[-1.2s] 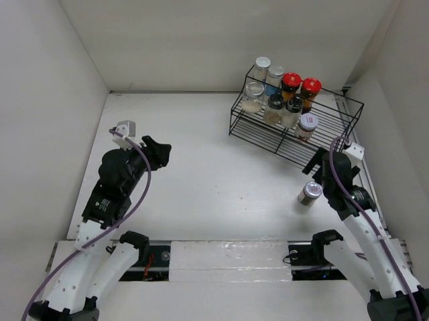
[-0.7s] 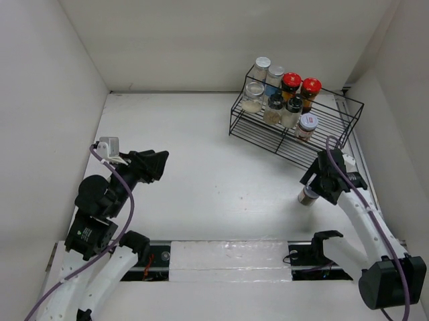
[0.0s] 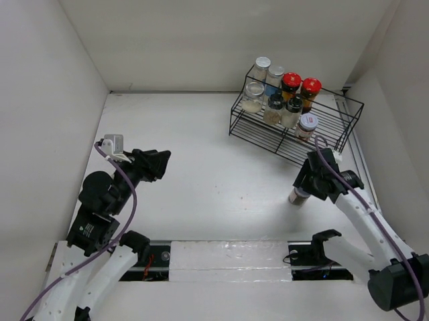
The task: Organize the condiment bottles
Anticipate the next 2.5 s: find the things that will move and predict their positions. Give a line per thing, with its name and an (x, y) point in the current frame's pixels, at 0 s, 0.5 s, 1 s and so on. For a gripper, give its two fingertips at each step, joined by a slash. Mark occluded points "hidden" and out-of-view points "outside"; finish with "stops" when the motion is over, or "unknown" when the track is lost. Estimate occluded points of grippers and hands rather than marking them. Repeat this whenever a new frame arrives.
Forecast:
small white-lidded spice jar: (300, 194) (322, 153) (330, 136) (327, 133) stops
robot's left gripper: (157, 150)/(169, 150) (160, 148)/(173, 148) (164, 149)/(176, 149) (163, 149)/(179, 148) (155, 147)/(180, 148) (151, 141)/(175, 149)
robot's right gripper: (297, 184)/(312, 192) (324, 140)/(341, 149) (332, 121)/(348, 130) (322, 115)/(344, 127) (323, 109)/(348, 109) (290, 160)/(308, 140)

